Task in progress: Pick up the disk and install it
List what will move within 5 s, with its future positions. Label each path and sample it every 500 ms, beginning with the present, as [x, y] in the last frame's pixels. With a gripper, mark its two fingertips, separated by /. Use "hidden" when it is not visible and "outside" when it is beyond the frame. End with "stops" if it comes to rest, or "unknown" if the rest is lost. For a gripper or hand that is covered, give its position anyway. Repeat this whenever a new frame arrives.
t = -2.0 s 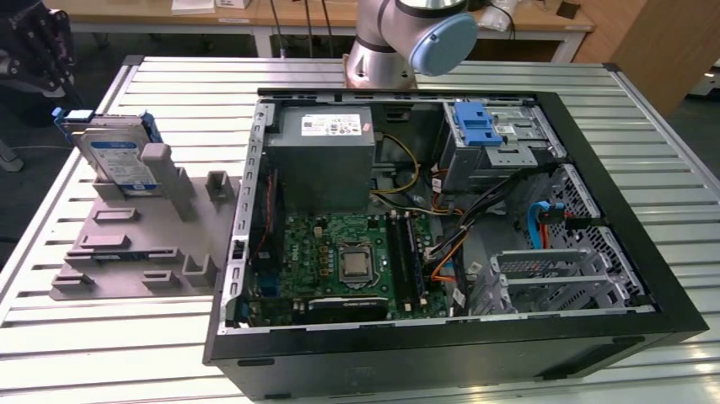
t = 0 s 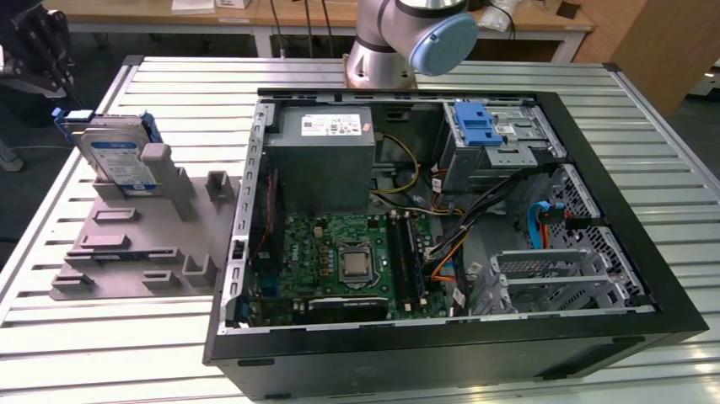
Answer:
gripper: [66, 110]/[66, 111] [69, 105]/[63, 116] [71, 100]/[59, 120] [72, 94]/[55, 123] [73, 90]/[52, 124] [73, 90]/[53, 125] [75, 95]/[54, 129] [76, 101]/[56, 135] [80, 107]/[61, 141] [83, 113]/[66, 143] [83, 117]/[67, 147]

